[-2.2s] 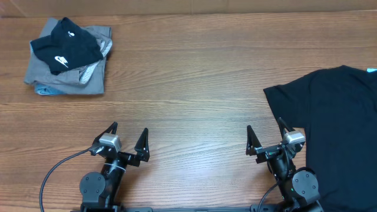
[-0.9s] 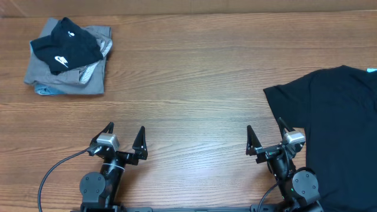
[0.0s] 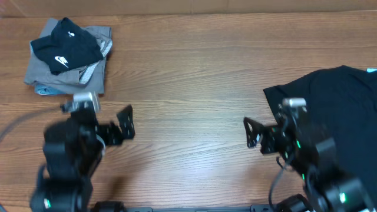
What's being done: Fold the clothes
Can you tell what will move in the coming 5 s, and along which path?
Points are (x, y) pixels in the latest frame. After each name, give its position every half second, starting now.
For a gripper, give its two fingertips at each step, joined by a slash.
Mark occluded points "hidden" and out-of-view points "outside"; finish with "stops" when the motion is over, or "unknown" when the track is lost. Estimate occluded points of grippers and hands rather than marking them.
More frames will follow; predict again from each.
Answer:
black t-shirt: (340, 130) (340, 130) (340, 130) (340, 130) (340, 130) (340, 130) (338, 130) (322, 132) (303, 133) stops
light blue t-shirt: (370, 121) (370, 121) (370, 121) (370, 121) (370, 121) (370, 121) (370, 121) hidden (356, 127) stops
robot's left gripper: (94, 110)/(128, 105) (109, 101)/(140, 95) (116, 102)/(146, 99) (117, 102)/(147, 99) (117, 102)/(147, 99) (117, 104)/(147, 102) (117, 104)/(147, 103) (94, 79)/(131, 81) (105, 72)/(143, 78) (201, 73)/(221, 89) (217, 96)/(229, 108)
robot's right gripper: (245, 120)/(275, 117) (253, 88)/(278, 98) (268, 94)/(280, 102) (274, 102)/(274, 102) (273, 78)/(285, 86) (263, 90)/(275, 97) (276, 94)/(276, 94) (194, 90)/(208, 87) (236, 83)/(260, 91) (280, 83)/(301, 100) (280, 85)/(303, 102)

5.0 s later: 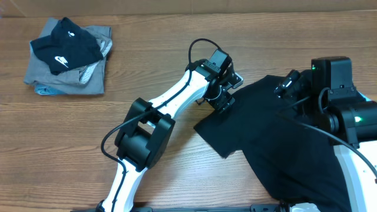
black t-shirt: (303, 133) (294, 129) (285, 126) (271, 124) (250, 123) (242, 123) (242, 123) (242, 123) (238, 122) (225, 114) (194, 95)
light blue t-shirt: (356, 127) (348, 127) (341, 128) (333, 129) (328, 132) (331, 136) (336, 139) stops
robot's left gripper: (217, 96)/(229, 108) (231, 112)/(232, 113) (230, 88)/(230, 88) (172, 54)/(172, 55) (154, 61)/(160, 64) (146, 62)/(162, 68) (155, 57)/(173, 65) (207, 60)/(213, 65) (219, 76)/(219, 76) (178, 55)/(179, 55) (148, 22)/(151, 23)
robot's right gripper: (280, 85)/(303, 102) (283, 86)/(306, 104) (324, 89)/(343, 114) (327, 105)/(340, 123) (319, 118)/(324, 126) (362, 137)/(362, 140) (346, 72)/(350, 82) (336, 73)/(346, 84) (330, 89)/(339, 101) (323, 96)/(333, 108) (303, 107)/(314, 117)

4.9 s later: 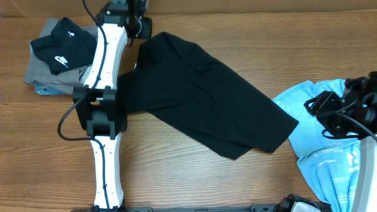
black t-shirt: (194, 95) (194, 95) (194, 95) (194, 95) (194, 95) (194, 95) (194, 95) (193, 95) (211, 90) stops
light blue t-shirt: (334, 139) (334, 139) (342, 143) (351, 146) stops
robot's left gripper: (146, 28)/(148, 29) (134, 15)/(139, 16) (126, 35)/(134, 37) (119, 45)/(130, 47) (121, 47)/(127, 49) (96, 55)/(110, 57) (114, 88)/(127, 89) (119, 104)/(133, 104) (119, 106)/(136, 106) (127, 127)/(143, 127) (136, 137)/(136, 137)
robot's right gripper: (304, 105)/(316, 116) (300, 113)/(302, 115) (316, 108)/(316, 108) (369, 100)/(371, 109) (327, 59)/(334, 68) (313, 98)/(323, 110) (292, 123)/(300, 133) (293, 119)/(293, 119) (320, 67)/(328, 78) (307, 83)/(316, 97) (271, 127)/(280, 135)

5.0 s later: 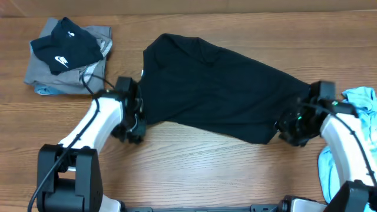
black t-shirt: (213, 90) (217, 90) (216, 96) (211, 106) (205, 112) (200, 114) (187, 120) (177, 124) (205, 113) (227, 105) (227, 105)
robot's left gripper: (136, 137)/(136, 137) (135, 107)/(135, 107) (117, 105)/(117, 105) (105, 115)/(120, 114) (125, 106)/(125, 106) (123, 137)/(123, 137) (103, 156)/(105, 154) (90, 130)/(99, 125) (96, 115)/(105, 111) (100, 112)/(111, 109) (134, 137)/(145, 136)
robot's right gripper: (271, 127)/(280, 135) (259, 136)/(261, 138) (289, 130)/(289, 130) (285, 126)/(306, 141) (270, 130)/(286, 143) (268, 121)/(283, 134) (272, 106)/(285, 118) (274, 101)/(286, 111) (298, 78)/(298, 78) (304, 64)/(325, 81) (284, 86)/(304, 102)

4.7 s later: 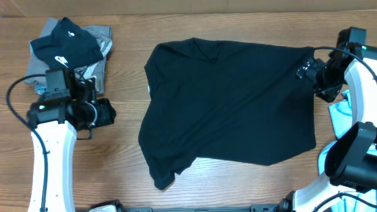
black t-shirt: (227, 105) (227, 105) (227, 105) (226, 105) (222, 102) (218, 99) (216, 98) (216, 98) (216, 98) (217, 103) (219, 100)
robot's left gripper: (105, 117)/(115, 114) (150, 148)/(161, 149) (152, 173)/(166, 172) (156, 174)/(157, 174) (133, 136)/(133, 136) (127, 137)/(127, 137) (127, 137)/(127, 137) (127, 136)/(127, 136) (127, 139)/(127, 139) (123, 138)/(123, 138) (127, 109)/(127, 109)
robot's right gripper: (296, 80)/(315, 96) (279, 83)/(301, 99) (284, 88)/(309, 107) (285, 89)/(311, 108) (279, 133)/(295, 151) (276, 160)/(276, 160) (271, 110)/(282, 127) (270, 145)/(281, 157) (268, 163)/(269, 163) (293, 151)/(293, 152) (298, 145)/(298, 145)

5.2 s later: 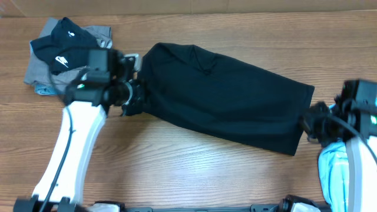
black t-shirt: (220, 97) (220, 98) (220, 98) (213, 99) (209, 104) (208, 108) stops
robot's left gripper: (145, 92)/(145, 92) (136, 92)/(156, 92) (134, 107)/(144, 107) (119, 95)/(119, 95) (113, 97)/(113, 97) (103, 105)/(111, 104) (116, 94)/(130, 92) (135, 91)/(151, 92) (142, 93)/(159, 92) (157, 101)/(157, 101) (156, 90)/(156, 90)
robot's right gripper: (300, 125)/(300, 125) (294, 115)/(307, 134) (286, 133)/(303, 153) (277, 147)/(286, 159) (276, 161)/(276, 161) (279, 155)/(284, 161) (275, 131)/(287, 146) (272, 127)/(283, 141) (275, 125)/(284, 139) (273, 125)/(282, 137) (269, 131)/(276, 141)

